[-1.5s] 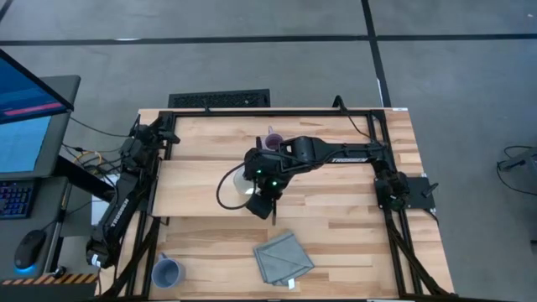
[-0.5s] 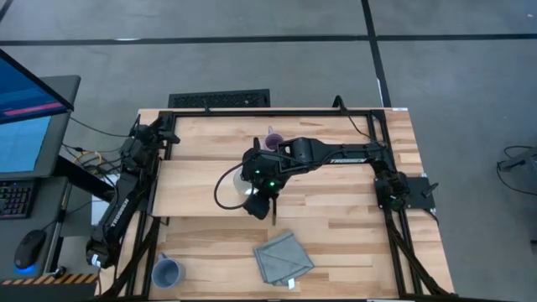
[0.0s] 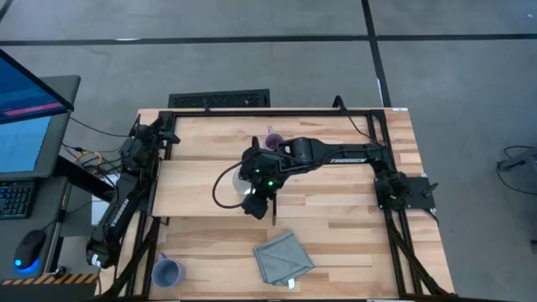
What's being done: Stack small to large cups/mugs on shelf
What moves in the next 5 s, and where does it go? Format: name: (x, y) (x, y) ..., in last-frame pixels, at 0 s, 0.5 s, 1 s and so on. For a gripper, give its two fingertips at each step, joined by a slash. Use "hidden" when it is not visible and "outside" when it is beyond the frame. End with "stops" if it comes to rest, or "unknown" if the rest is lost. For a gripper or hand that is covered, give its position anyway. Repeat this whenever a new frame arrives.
robot's right gripper: (246, 214)/(252, 204) (247, 214)/(252, 204) (257, 197)/(260, 186) (286, 160)/(287, 144) (298, 118)/(301, 103) (298, 105)/(300, 91) (293, 100)/(295, 87) (291, 102)/(292, 92) (300, 106)/(302, 95) (309, 119)/(312, 109) (318, 138)/(320, 126)

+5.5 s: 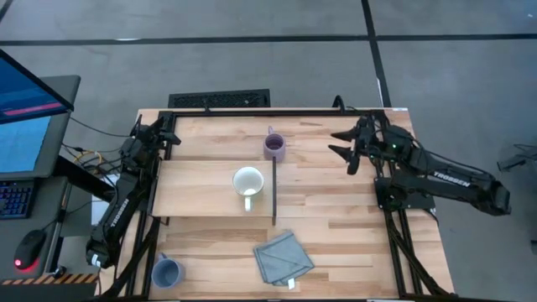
robot's left gripper: (164, 117)/(171, 118) (164, 117)/(171, 118) (164, 117)/(171, 118) (164, 116)/(170, 116) (169, 113)/(175, 116) (169, 114)/(175, 117) (168, 114)/(174, 116) (164, 109)/(171, 112) (180, 120)/(185, 125) (187, 124)/(190, 128) (195, 113)/(199, 118)
robot's right gripper: (328, 146)/(331, 134) (330, 154)/(332, 143) (331, 159)/(333, 148) stops

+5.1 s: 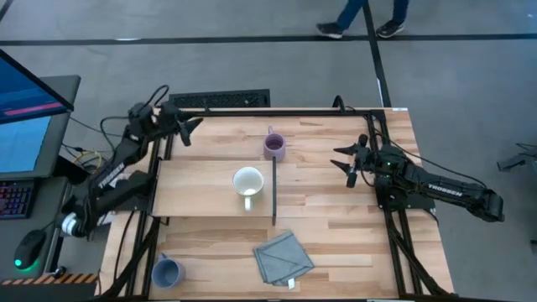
robot's left gripper: (199, 112)/(203, 117) (218, 100)/(220, 107) (235, 102)/(236, 110) (247, 95)/(248, 103) (256, 96)/(256, 103) (260, 101)/(260, 107) (260, 114)/(259, 121) (264, 120)/(263, 126) (267, 128)/(265, 134) (267, 136)/(264, 142) (268, 141)/(264, 147)

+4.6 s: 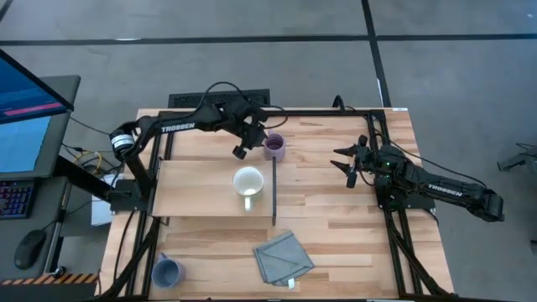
robot's left gripper: (268, 138)/(265, 144) (267, 144)/(264, 149) (270, 144)/(266, 149) (271, 144)/(267, 149) (267, 147)/(263, 152) (269, 147)/(265, 152) (271, 145)/(267, 150) (269, 147)/(266, 152) stops

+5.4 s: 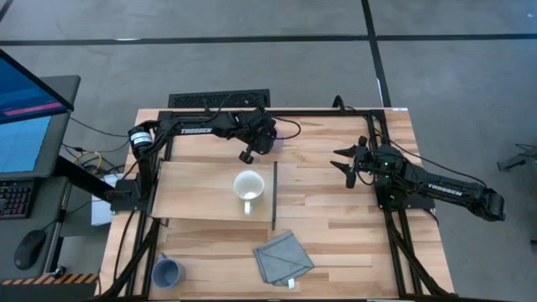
purple mug: (273, 140) (268, 138) (269, 123) (265, 109) (248, 101) (230, 106) (215, 121) (211, 141) (205, 165) (207, 180) (210, 187)
robot's left gripper: (269, 145)/(268, 146) (267, 141)/(266, 142) (270, 130)/(269, 131) (267, 114)/(267, 115) (249, 106)/(249, 108) (229, 107)/(229, 108) (221, 118)/(222, 119) (218, 134)/(219, 135) (213, 155)/(214, 155) (216, 169)/(217, 169) (221, 178)/(222, 178)

